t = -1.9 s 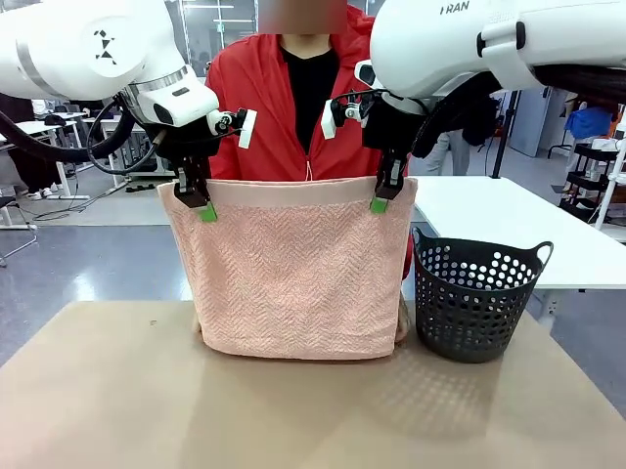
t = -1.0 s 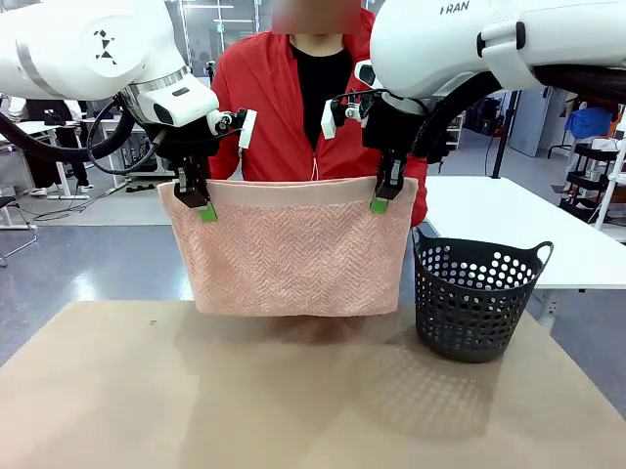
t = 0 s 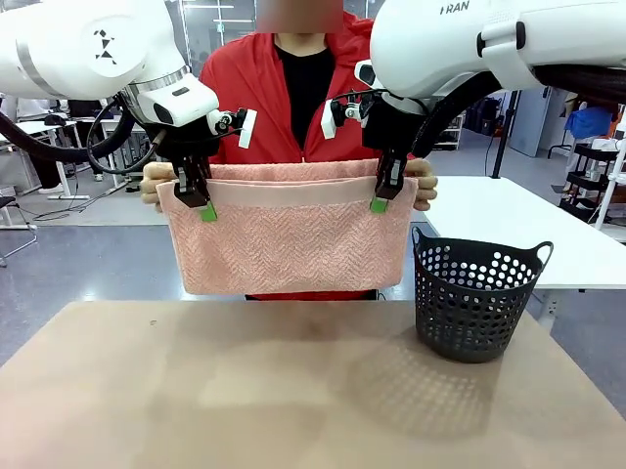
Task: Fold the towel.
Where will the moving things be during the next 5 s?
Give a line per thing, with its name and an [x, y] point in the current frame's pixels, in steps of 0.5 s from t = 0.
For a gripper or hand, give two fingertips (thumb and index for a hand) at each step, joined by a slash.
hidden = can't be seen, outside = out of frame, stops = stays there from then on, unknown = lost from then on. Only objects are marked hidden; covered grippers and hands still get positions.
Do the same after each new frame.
pink towel: [291, 230] [291, 241] [291, 240] [292, 239] [292, 234] [287, 233] [277, 253] [272, 328] [284, 345] [301, 347] [311, 345]
hand on the left: [176, 167]/[175, 175] [170, 180]/[160, 190] [171, 182]/[175, 189] [172, 181]/[176, 189] [174, 179]/[178, 189] [177, 184]/[183, 194] [178, 217]/[176, 231] [178, 304]/[164, 319] [227, 301]/[211, 316] [289, 277]/[273, 291] [326, 290]/[320, 307]
hand on the right: [403, 164]/[404, 170] [405, 180]/[402, 192] [405, 180]/[398, 192] [405, 180]/[398, 192] [404, 181]/[397, 194] [393, 196]/[386, 210] [375, 232]/[366, 248] [365, 311]/[372, 326] [355, 328]/[365, 337] [344, 329]/[356, 331] [341, 311]/[356, 325]
robot's left gripper: [211, 218]/[212, 217] [211, 218]/[212, 217] [212, 218]/[212, 217] [211, 222]/[213, 214] [204, 212]/[209, 187] [141, 147]/[139, 122] [2, 125]/outside outside stops
robot's right gripper: [376, 209]/[376, 211] [376, 209]/[376, 210] [377, 209]/[377, 210] [377, 205]/[376, 214] [383, 179]/[381, 200] [454, 102]/[443, 127] [611, 76]/[574, 94] outside/[589, 104] stops

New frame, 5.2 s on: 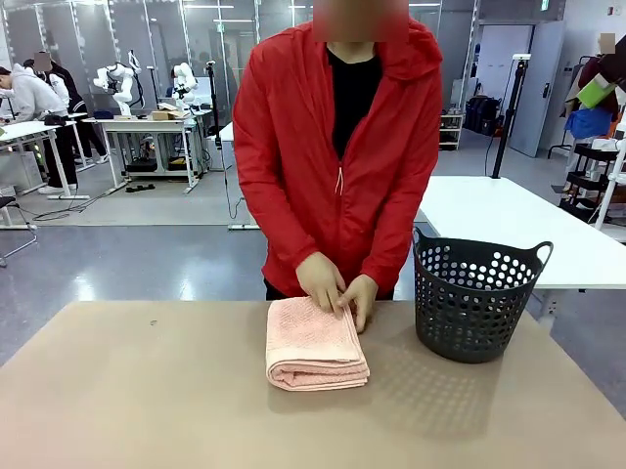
pink towel: [315, 345] [301, 365] [291, 396] stops
black perforated basket: [474, 298] [474, 298] [474, 298] [474, 298] [474, 298] [457, 267] [441, 214] [463, 199] [486, 185] [491, 186] [495, 188]
hand on the left: [341, 295]/[338, 313] [253, 275]/[249, 283] [236, 290]/[235, 298] [219, 302]/[212, 309] [240, 307]/[232, 315] [267, 306]/[259, 315] [313, 297]/[309, 305] [348, 283]/[352, 288] [383, 269]/[395, 272] [372, 272]/[383, 277] [360, 276]/[371, 282]
hand on the right: [340, 304]/[356, 322] [328, 332]/[347, 343] [320, 359]/[341, 367] [358, 297]/[372, 302] [398, 260]/[415, 265] [414, 217]/[435, 226] [420, 177]/[435, 185] [438, 170]/[447, 179] [456, 163]/[459, 173] [450, 176]/[451, 185] [445, 190]/[444, 197]
robot's left gripper: outside outside outside outside outside outside [6, 151]/outside [78, 239]/[48, 236] [154, 305]/[131, 314] [205, 342]/[187, 360] [234, 365]/[214, 387]

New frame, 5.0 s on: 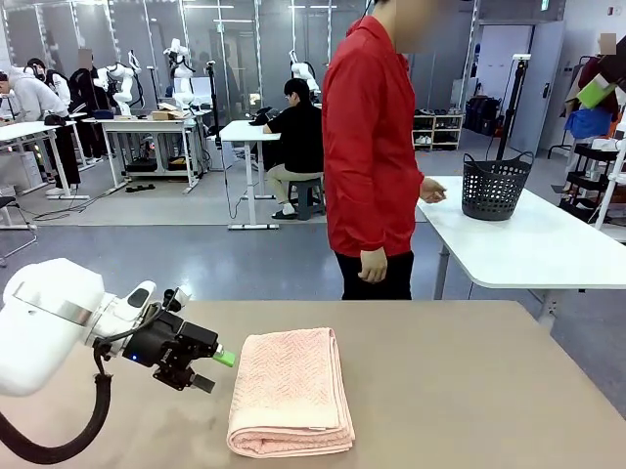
pink towel: [291, 394] [291, 394] [291, 393] [285, 392] [252, 388] [197, 383] [109, 379] [72, 379] [69, 383] [67, 386] [66, 387]
hand on the left: [360, 276]/[371, 282] [387, 276]/[398, 281] [401, 282]/[411, 286] [396, 291]/[406, 295] [397, 275]/[405, 278] [398, 265]/[405, 267] stops
robot's left gripper: [234, 365]/[214, 387] [249, 370]/[231, 394] [260, 388]/[257, 394] [259, 387]/[258, 389] [250, 381]/[247, 385] [170, 370]/[168, 374] [72, 367]/[69, 370] [43, 352]/[29, 362] [43, 350]/[23, 362] [26, 341]/outside [24, 344]/outside

